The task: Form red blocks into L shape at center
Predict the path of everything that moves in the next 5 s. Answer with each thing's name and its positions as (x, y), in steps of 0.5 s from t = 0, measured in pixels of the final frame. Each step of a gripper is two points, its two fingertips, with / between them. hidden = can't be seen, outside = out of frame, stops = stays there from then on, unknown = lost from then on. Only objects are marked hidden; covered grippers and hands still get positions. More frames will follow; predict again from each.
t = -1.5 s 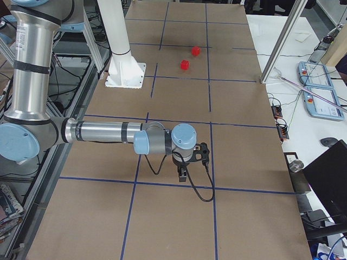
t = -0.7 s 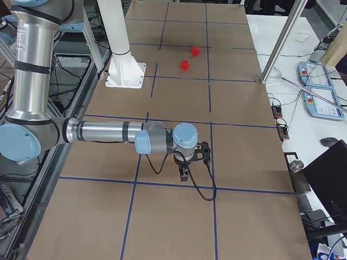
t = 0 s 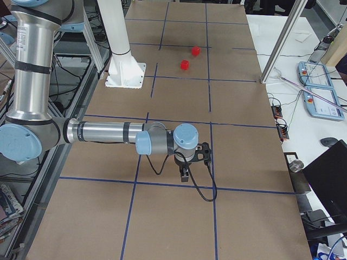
red block: hidden hidden hidden hidden hidden (176, 149) (176, 149) (176, 149) (176, 147) (176, 144) (176, 140)
robot's right gripper: (182, 158)/(183, 177) (183, 158)/(185, 177) (182, 156)/(186, 174) (178, 153)/(185, 169) (176, 146)/(183, 161) (176, 136)/(182, 151) (179, 135)/(183, 149) (177, 140)/(182, 153) (175, 141)/(180, 153) (175, 146)/(178, 154) (175, 138)/(178, 145)

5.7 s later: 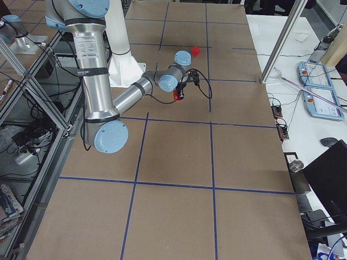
red block: (177, 95) (176, 84) (175, 73) (175, 74) stops
robot's left gripper: outside outside (194, 3)/(191, 7) (195, 14)/(192, 17) (195, 15)/(192, 19) (195, 15)/(192, 18) (195, 15)/(192, 18) (195, 15)/(192, 18) (195, 16)/(192, 19) (193, 27)/(189, 30) (191, 39)/(186, 42)
robot's right gripper: (177, 93)/(179, 100) (174, 77)/(176, 83) (174, 70)/(175, 76) (176, 70)/(176, 75) (175, 72)/(175, 77) (174, 73)/(174, 78) (174, 73)/(174, 78) (174, 73)/(173, 78) (175, 69)/(174, 77) (177, 68)/(176, 77) (182, 70)/(180, 80)

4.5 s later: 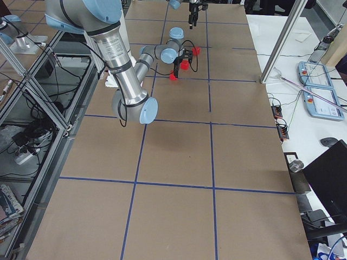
robot's left gripper: (193, 28)/(189, 30) (191, 40)/(186, 43) (188, 50)/(183, 54) (187, 58)/(181, 63) (187, 60)/(182, 66) (186, 62)/(181, 67) (186, 64)/(182, 69) (186, 66)/(184, 70) (186, 71)/(186, 75) (182, 74)/(182, 78) (181, 75)/(181, 79)
robot's right gripper: (178, 68)/(176, 77) (182, 70)/(181, 80) (183, 75)/(182, 85) (182, 80)/(181, 91) (182, 82)/(181, 92) (181, 82)/(180, 92) stops

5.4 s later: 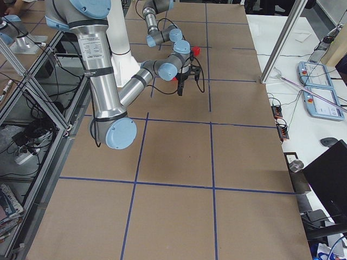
robot's left gripper: (181, 74)/(181, 79) (181, 74)/(180, 79) (181, 74)/(180, 79) (180, 74)/(180, 79) (181, 72)/(180, 78) (185, 62)/(185, 68) (197, 48)/(195, 53) (204, 39)/(199, 45) (202, 41)/(198, 47) (200, 44)/(195, 50) (198, 46)/(193, 51)

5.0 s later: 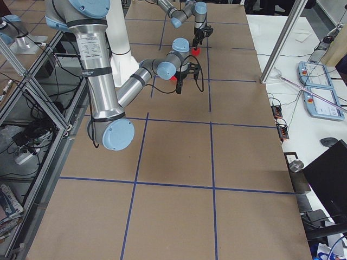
red block: (196, 51) (196, 51) (196, 51) (196, 51) (196, 50) (189, 54) hidden hidden hidden hidden hidden
robot's left gripper: (198, 46)/(193, 51) (197, 48)/(192, 53) (196, 49)/(191, 54) (196, 51)/(191, 55) (195, 51)/(193, 54) (188, 54)/(189, 58) (177, 59)/(182, 62) (173, 63)/(179, 64) (174, 65)/(180, 66) (174, 66)/(181, 67) (175, 69)/(182, 69)

